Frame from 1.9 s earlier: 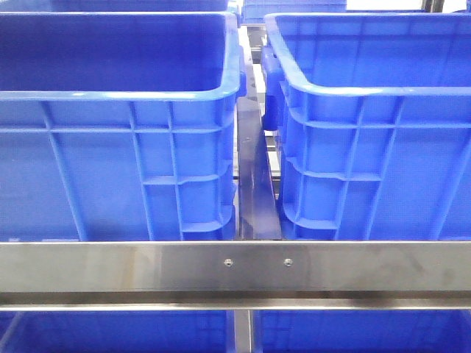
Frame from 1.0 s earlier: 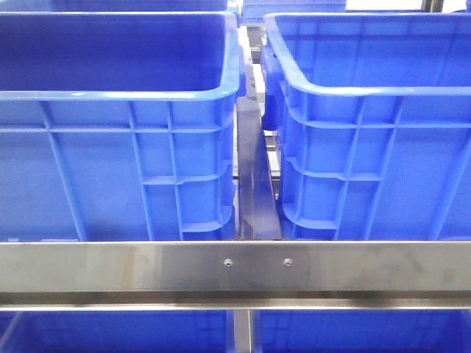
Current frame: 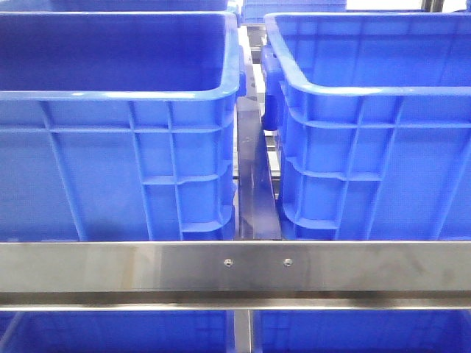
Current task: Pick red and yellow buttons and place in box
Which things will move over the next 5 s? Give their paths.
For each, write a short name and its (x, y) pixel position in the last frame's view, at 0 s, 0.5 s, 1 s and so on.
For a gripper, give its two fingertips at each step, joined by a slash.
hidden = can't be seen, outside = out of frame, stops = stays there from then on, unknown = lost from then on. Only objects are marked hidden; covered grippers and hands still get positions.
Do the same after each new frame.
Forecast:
left gripper: outside outside outside outside (71, 125)/(100, 121) (78, 129)/(100, 125) (59, 90)/(88, 85) outside outside outside outside

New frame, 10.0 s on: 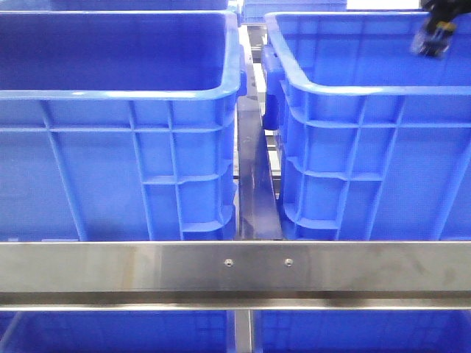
red push button: (435, 35) (395, 76) hidden hidden hidden hidden hidden (386, 91) stops
right gripper: (429, 26)/(447, 31) (381, 81)/(399, 84) (369, 106)/(390, 109) (362, 110)/(394, 113) (355, 114)/(397, 118) outside outside outside outside outside outside

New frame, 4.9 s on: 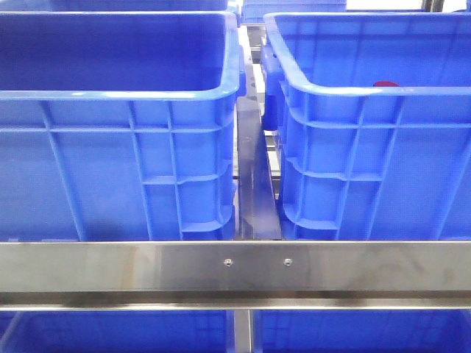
left gripper: outside outside (0, 90)/(15, 85) (0, 113)/(15, 108) (0, 135)/(19, 131) (0, 112)/(11, 107) (20, 43)/(36, 36) outside outside outside outside

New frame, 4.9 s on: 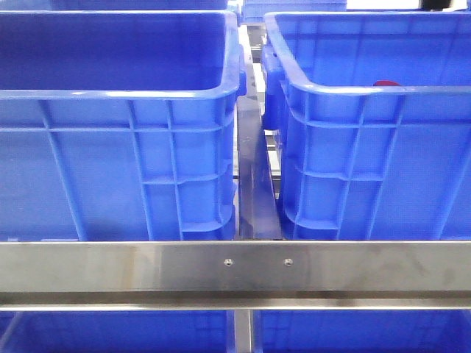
yellow push button: hidden hidden hidden hidden hidden hidden hidden hidden (468, 22) (458, 69) hidden
right gripper: outside outside outside outside outside outside outside outside outside (451, 63)/(467, 66) (443, 95)/(461, 98)

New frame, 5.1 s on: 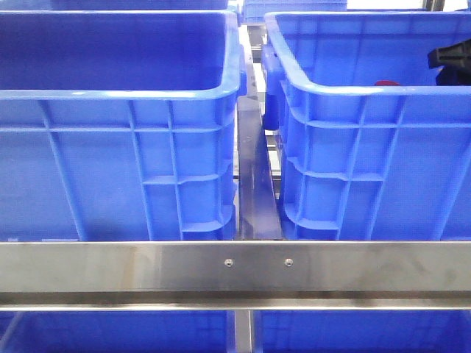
right gripper: (442, 101)/(460, 104) (441, 107)/(459, 110) (434, 94)/(470, 100) outside outside outside outside outside outside outside outside

